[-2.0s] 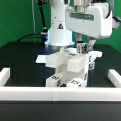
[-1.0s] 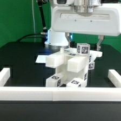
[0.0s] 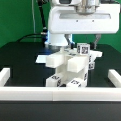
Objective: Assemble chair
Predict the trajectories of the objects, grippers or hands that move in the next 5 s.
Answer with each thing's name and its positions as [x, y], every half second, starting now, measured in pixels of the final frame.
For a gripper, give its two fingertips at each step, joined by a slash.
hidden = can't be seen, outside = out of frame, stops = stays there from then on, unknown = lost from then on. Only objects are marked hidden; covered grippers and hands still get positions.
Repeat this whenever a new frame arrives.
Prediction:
gripper: [73, 49]/[90, 48] [77, 48]/[86, 48] [78, 48]/[87, 49] [79, 48]/[87, 49] [81, 48]/[87, 49] [83, 48]/[87, 50] [80, 47]/[91, 51] [77, 47]/[95, 50] [75, 48]/[96, 50] [73, 49]/[95, 49] [79, 49]/[89, 49]

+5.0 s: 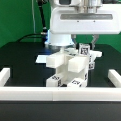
gripper: [79, 49]/[89, 49] [79, 49]/[89, 49] [80, 48]/[89, 49] [81, 48]/[89, 50] [83, 48]/[88, 50] [81, 47]/[91, 51] [77, 47]/[95, 51] [75, 48]/[97, 50] [74, 49]/[95, 49] [79, 49]/[90, 49] [79, 49]/[89, 49]

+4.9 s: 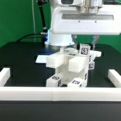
gripper: [79, 49]/[89, 49] [80, 49]/[89, 50] [81, 49]/[89, 50] [82, 48]/[89, 50] [78, 48]/[94, 51] [75, 48]/[96, 51] [74, 49]/[96, 50] [74, 50]/[94, 49] [78, 50]/[89, 49] [79, 50]/[88, 49] [79, 49]/[89, 50]

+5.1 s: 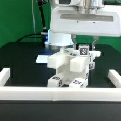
gripper: [79, 49]/[89, 50] [80, 49]/[89, 50] [81, 49]/[89, 51] [82, 49]/[90, 51] [78, 48]/[95, 52] [76, 49]/[97, 51] [75, 49]/[97, 51] [75, 50]/[96, 50] [76, 50]/[92, 50] [80, 50]/[88, 50] [79, 50]/[89, 50]

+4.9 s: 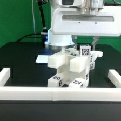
gripper: [79, 50]/[89, 50] [80, 50]/[89, 51] [81, 49]/[89, 51] [83, 49]/[89, 51] [85, 49]/[90, 51] [81, 48]/[94, 53] [78, 49]/[97, 52] [76, 50]/[97, 52] [75, 50]/[97, 51] [79, 51]/[91, 51] [80, 51]/[90, 51]

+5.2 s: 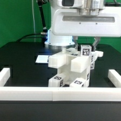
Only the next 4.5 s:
white chair assembly: [74, 67] [74, 67] [76, 66] [78, 66] stops
gripper: [80, 50]/[90, 51] [81, 50]/[90, 51] [82, 50]/[90, 52] [83, 50]/[91, 52] [78, 48]/[95, 52] [83, 38]/[101, 39] [86, 38]/[104, 39] [95, 38]/[112, 40] [97, 40]/[113, 42] [102, 45]/[118, 48]

